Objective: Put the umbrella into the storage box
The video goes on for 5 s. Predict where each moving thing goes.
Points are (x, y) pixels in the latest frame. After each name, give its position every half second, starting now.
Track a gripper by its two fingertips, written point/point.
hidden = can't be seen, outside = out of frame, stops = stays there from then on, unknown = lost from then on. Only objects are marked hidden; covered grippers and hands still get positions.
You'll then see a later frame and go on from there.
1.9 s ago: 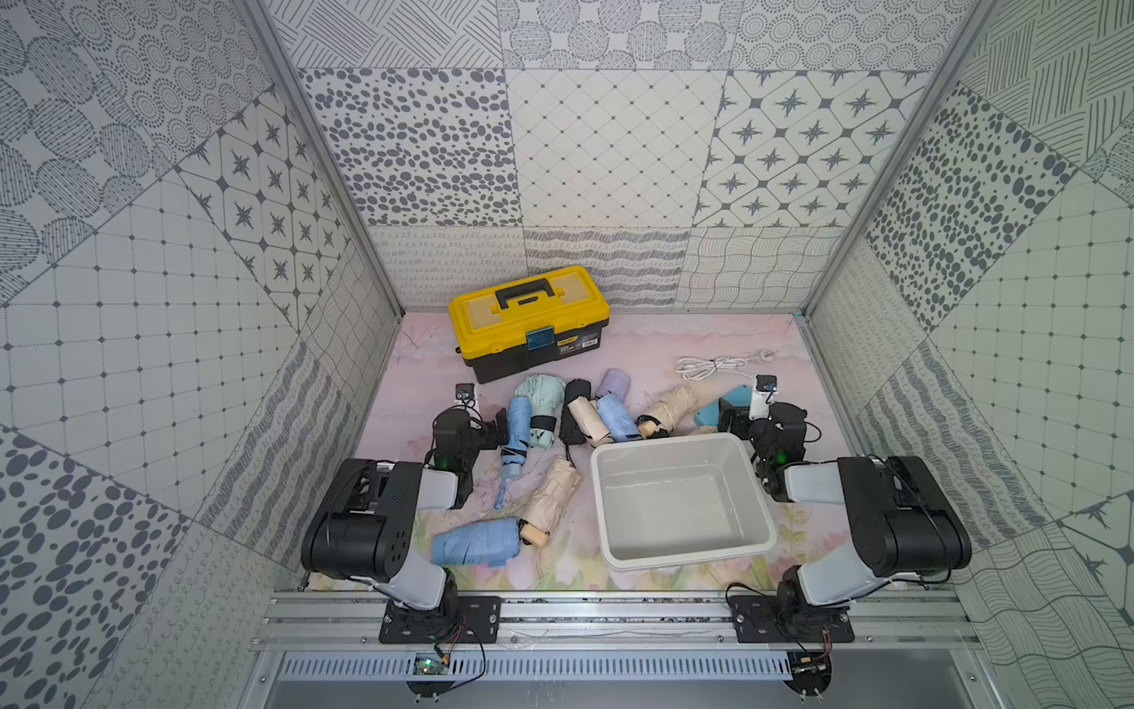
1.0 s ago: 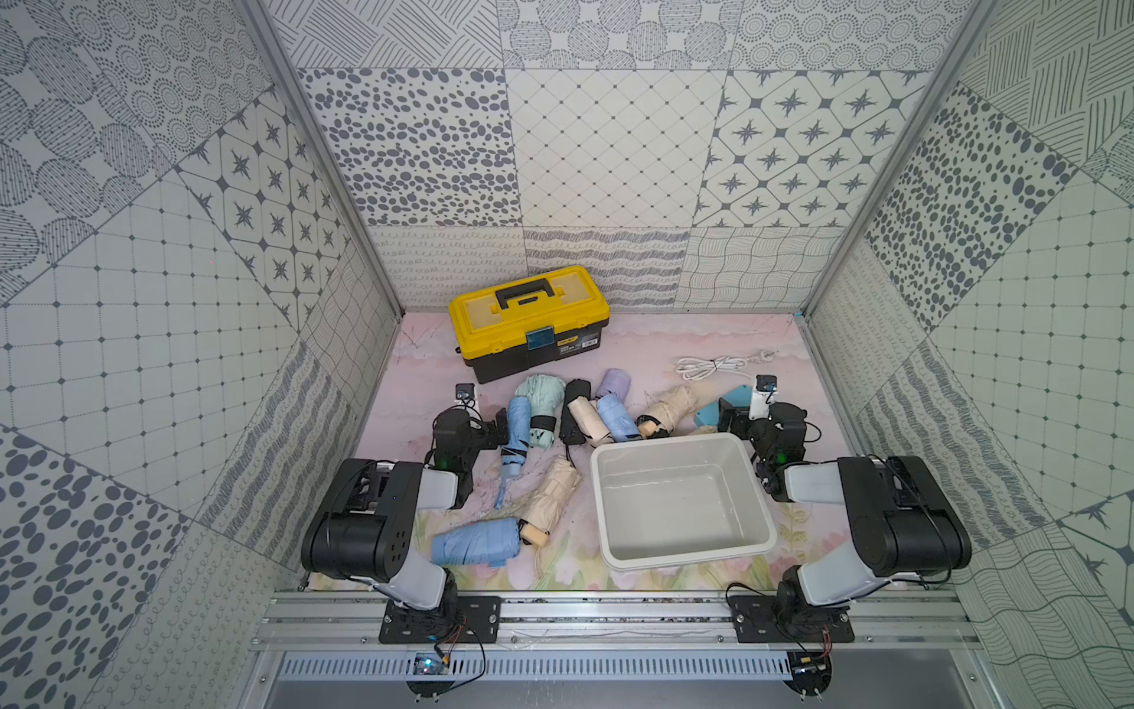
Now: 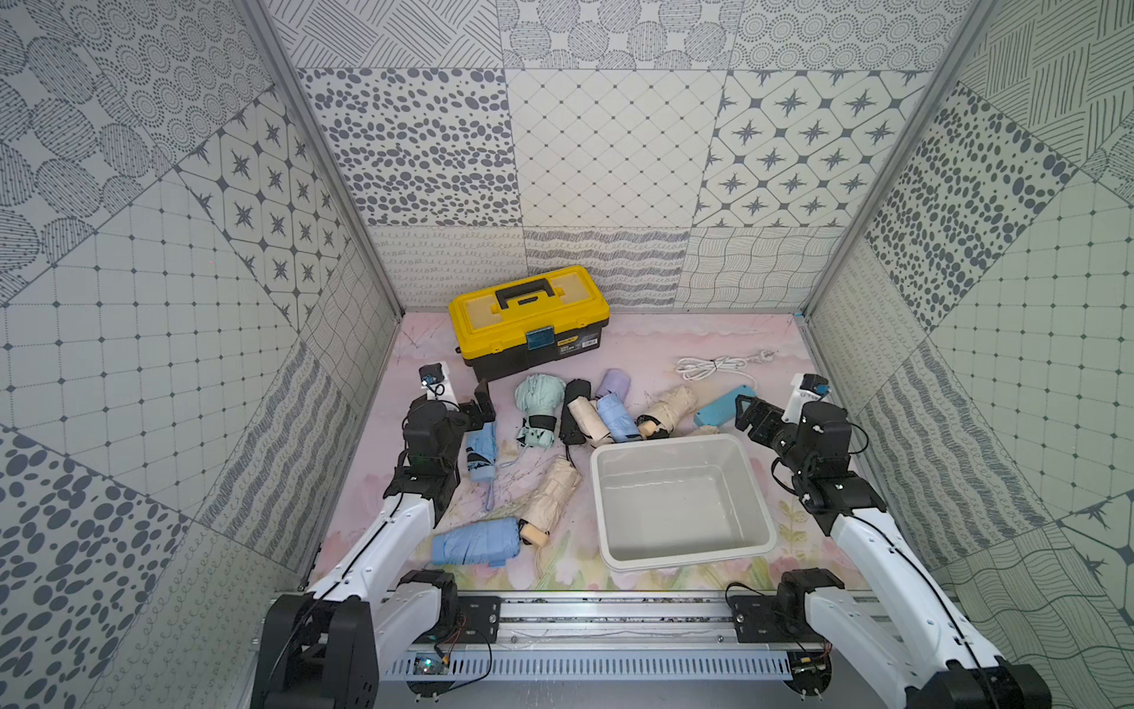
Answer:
beige folded umbrella: (551, 500) (551, 500) (551, 500) (551, 500) (551, 501) (549, 500) (551, 475) (563, 450) (588, 447) (589, 440) (589, 434)
robot's left gripper: (441, 389)/(485, 382) (458, 416)/(495, 400) (506, 459)/(539, 445) (524, 496)/(565, 493) (538, 502)/(566, 505) (550, 501)/(568, 504) (542, 478)/(559, 478) (560, 452)/(572, 448) (588, 448)/(594, 445) (599, 449)/(603, 447) (589, 435)/(592, 423)
robot's right gripper: (737, 398)/(769, 412) (617, 453)/(652, 451) (593, 483)/(628, 481) (643, 447)/(677, 454) (645, 458)/(679, 468) (647, 456)/(680, 467) (634, 446)/(666, 453) (585, 434)/(611, 437) (580, 419)/(601, 421) (581, 412)/(603, 416) (630, 423)/(656, 383)

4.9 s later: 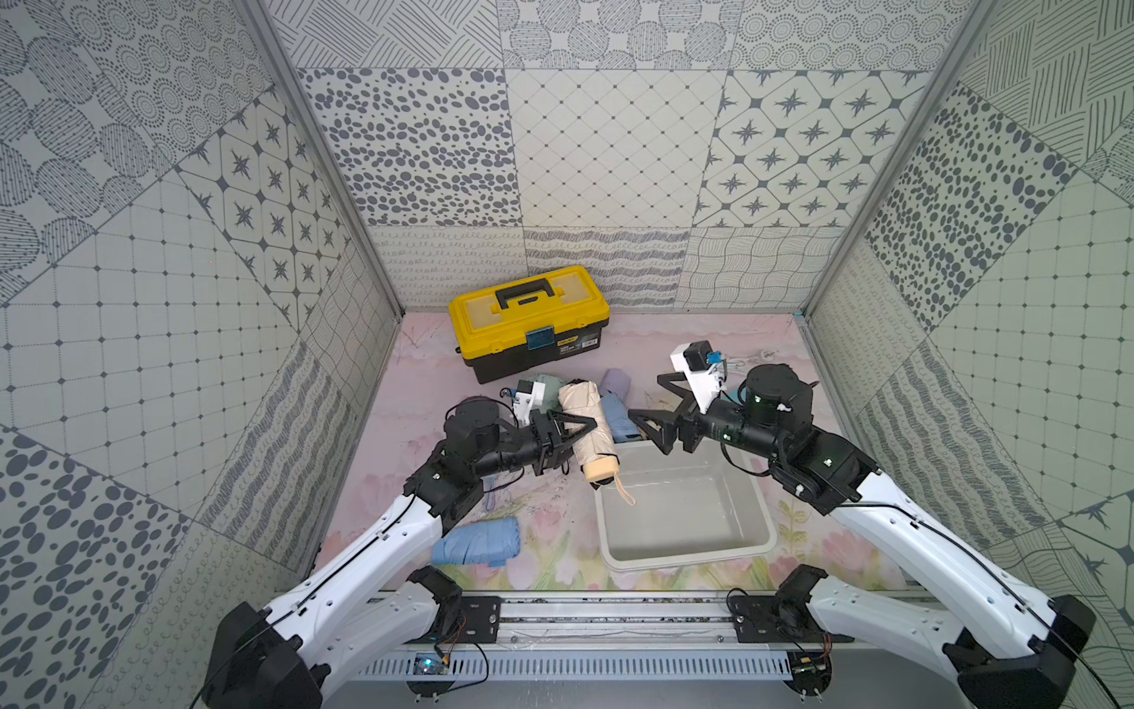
beige folded umbrella: (590, 434) (585, 434) (588, 438) (588, 441) (617, 455) (644, 460) (645, 492) (637, 526) (632, 528) (636, 521) (639, 511)
robot's left gripper: (591, 435)/(595, 424) (586, 439)/(587, 421) (590, 450)/(591, 430) (591, 452)/(593, 431) (576, 468)/(578, 424) (551, 466)/(566, 444) (573, 499)/(590, 485) (589, 502)/(602, 493) (595, 497)/(601, 493) (596, 491)/(601, 487) (600, 481)/(605, 477)
robot's right gripper: (629, 414)/(657, 381) (619, 470)/(617, 424) (591, 470)/(587, 438) (586, 466)/(584, 446) (602, 471)/(603, 450) (642, 442)/(655, 429) (633, 483)/(649, 478) (626, 503)/(643, 501) (611, 508)/(637, 505) (620, 505)/(651, 503) (635, 502)/(664, 505)

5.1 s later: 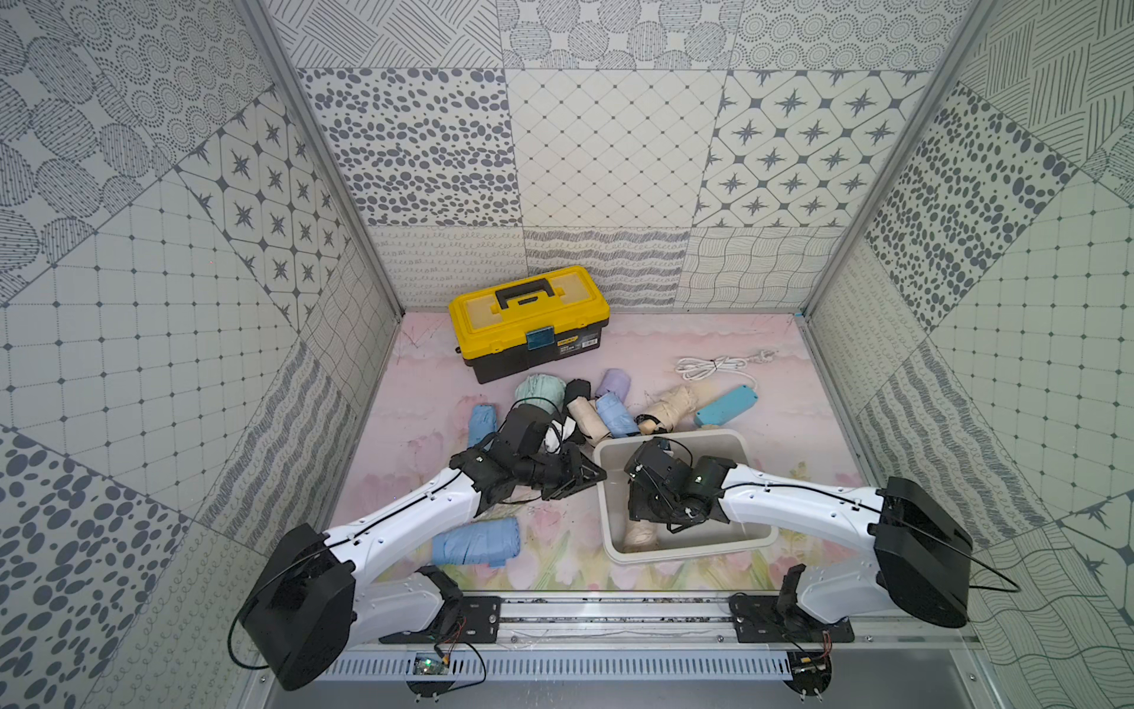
light blue umbrella with black strap: (482, 443) (482, 443) (482, 443) (482, 443) (482, 443) (482, 443) (478, 443) (477, 418) (514, 408) (558, 417) (603, 427)
robot's left gripper: (600, 479)/(605, 476) (598, 476)/(605, 472) (571, 459)/(594, 445) (490, 436)/(531, 420) (460, 446)/(501, 436) (464, 441)/(500, 434) (473, 435)/(493, 432) (472, 407)/(492, 405) (525, 379)/(544, 389) (602, 413)/(610, 438) (614, 418)/(619, 444)
robot's right gripper: (631, 504)/(658, 507) (608, 506)/(637, 505) (640, 483)/(673, 484) (639, 469)/(673, 468) (634, 464)/(668, 464) (633, 464)/(666, 464) (630, 462)/(662, 463) (634, 460)/(665, 461) (627, 436)/(657, 438) (613, 409)/(644, 412) (604, 419)/(627, 422)

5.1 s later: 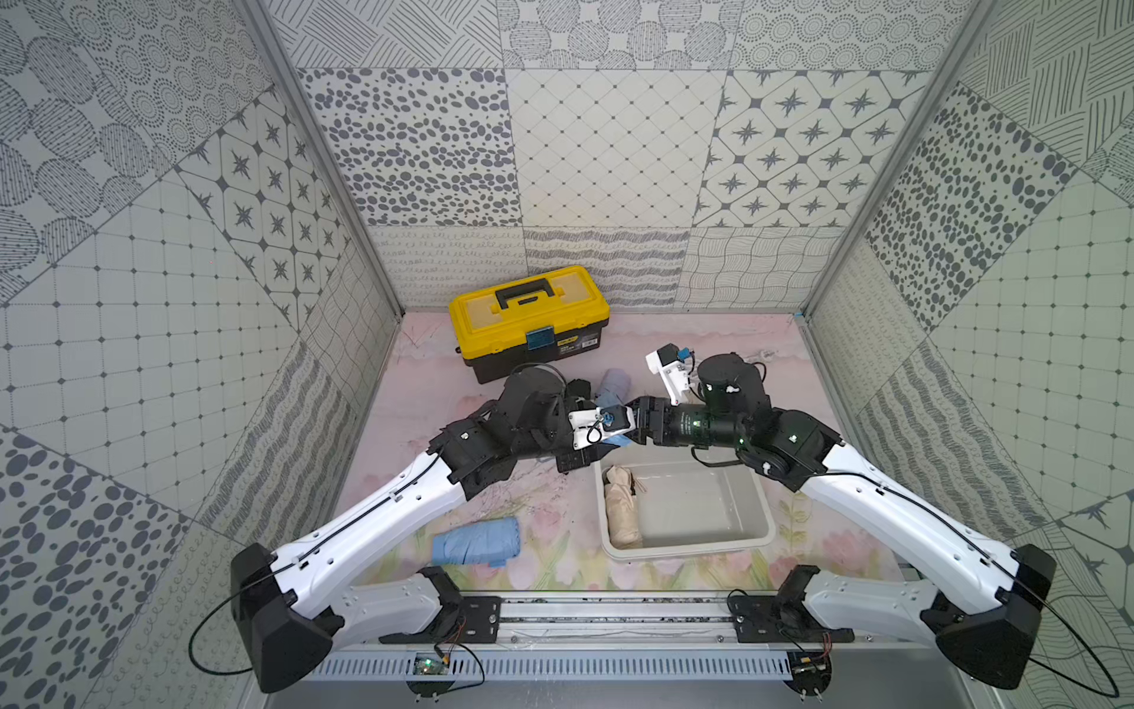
light blue umbrella with black strap: (611, 429) (614, 430) (625, 434) (637, 400) (645, 362) (649, 362) (657, 380) (666, 406) (674, 425) (672, 434) (670, 441)
robot's left gripper: (613, 419)/(618, 445) (611, 412)/(618, 451) (599, 365)/(626, 420) (577, 377)/(614, 374) (610, 379)/(617, 344) (627, 354)/(624, 337) (637, 354)/(636, 342) (659, 390)/(665, 384) (681, 415)/(683, 413) (683, 423)/(684, 422) (666, 427)/(668, 428)
robot's right gripper: (604, 421)/(624, 423) (609, 423)/(618, 425) (633, 420)/(641, 427) (640, 382)/(645, 391) (654, 350)/(657, 359) (651, 352)/(652, 362) (666, 369)/(680, 391) (665, 429)/(699, 425) (671, 432)/(699, 433) (665, 440)/(672, 442) (663, 443)/(670, 446)

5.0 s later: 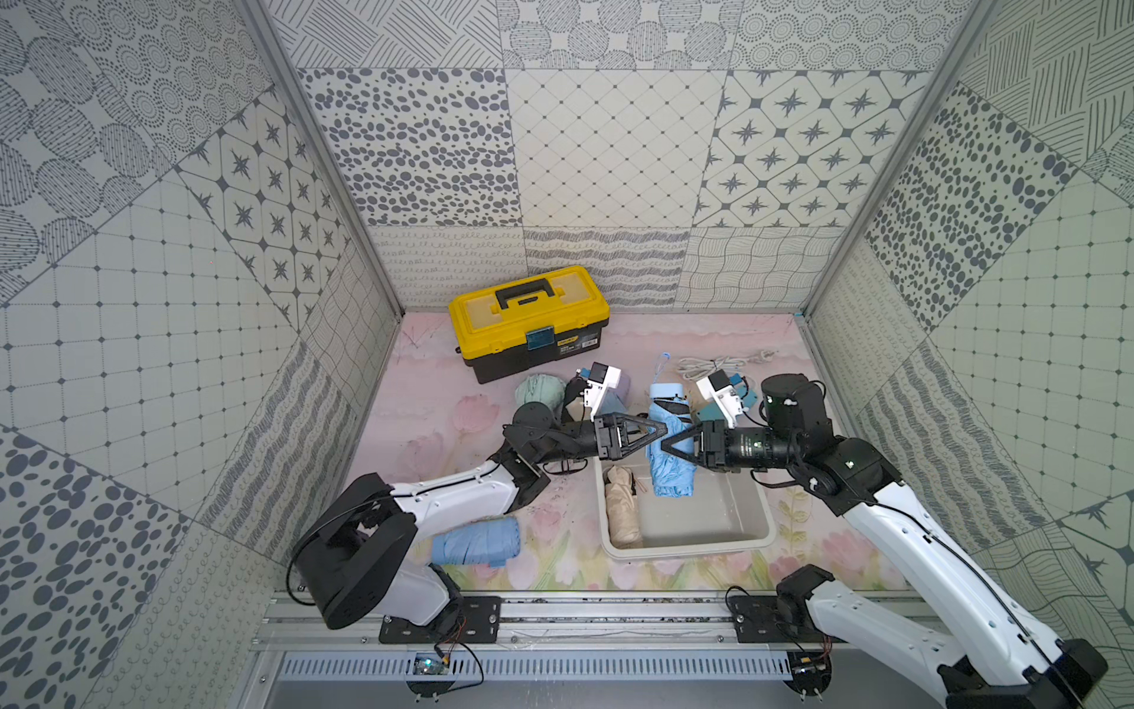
light blue umbrella with black strap: (670, 441) (673, 484) (658, 499) (653, 503) stops
blue sleeved umbrella: (477, 542) (477, 542) (477, 542) (477, 542) (477, 542) (477, 542) (477, 542) (477, 542) (478, 538) (487, 510) (516, 462)
robot's left gripper: (663, 428)/(666, 430) (606, 431)/(623, 426) (587, 474)/(609, 466) (580, 475)/(604, 465) (557, 472)/(584, 458) (504, 495)/(534, 465) (472, 549)/(497, 505) (465, 574)/(482, 526) (473, 560)/(483, 526) (477, 523)/(489, 494) (510, 461)/(528, 438)
robot's right gripper: (664, 444)/(671, 447) (665, 490)/(679, 491) (651, 507)/(666, 506) (647, 513)/(662, 513) (634, 513)/(662, 511) (644, 484)/(683, 483) (650, 461)/(688, 460) (642, 463)/(679, 460) (642, 464)/(678, 461) (638, 463)/(673, 461) (614, 441)/(643, 443)

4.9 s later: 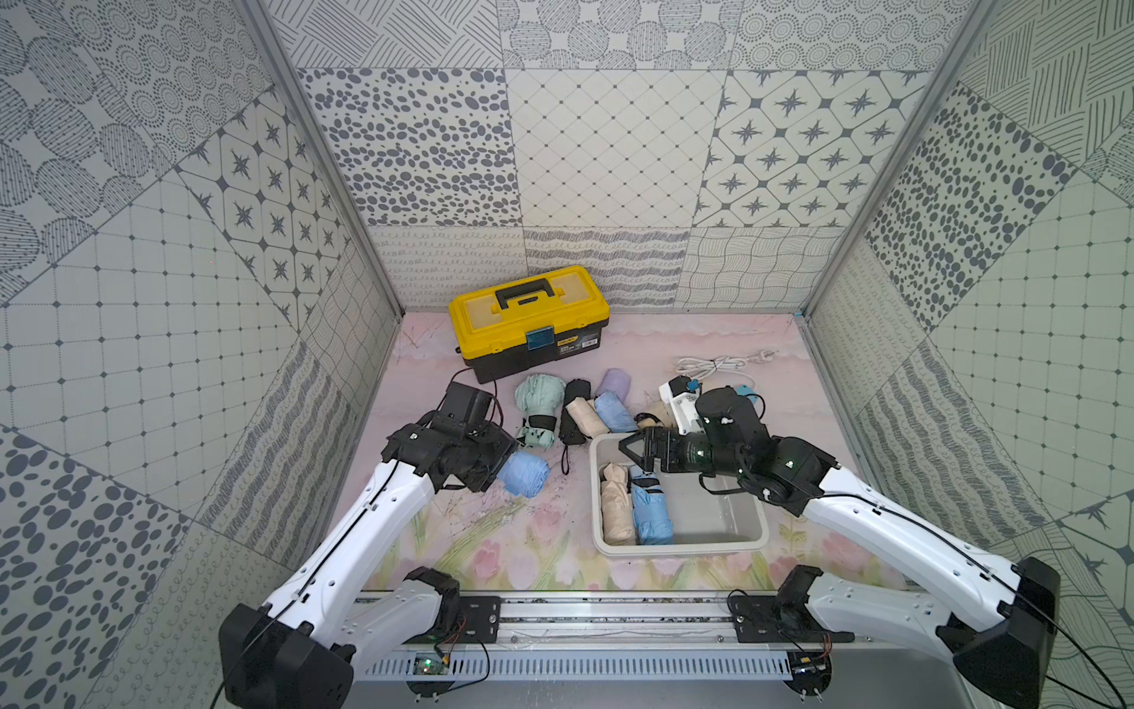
blue sleeved umbrella: (505, 466) (562, 443) (581, 445) (587, 445) (643, 457) (690, 498) (683, 500) stops
robot's left gripper: (498, 471)/(515, 446) (552, 442)/(574, 425) (573, 440)/(595, 425) (570, 441)/(608, 415) (561, 447)/(596, 425) (565, 477)/(597, 457) (586, 491)/(608, 476) (592, 491)/(608, 478) (575, 469)/(603, 447) (526, 431)/(560, 412) (519, 422)/(557, 415)
robot's right gripper: (620, 446)/(649, 447) (589, 447)/(615, 447) (578, 446)/(597, 446) (584, 447)/(593, 448) (642, 464)/(652, 464) (688, 504)/(701, 505) (677, 508)/(690, 508) (663, 508)/(693, 510) (666, 479)/(703, 481) (653, 451)/(689, 454) (655, 440)/(689, 447)

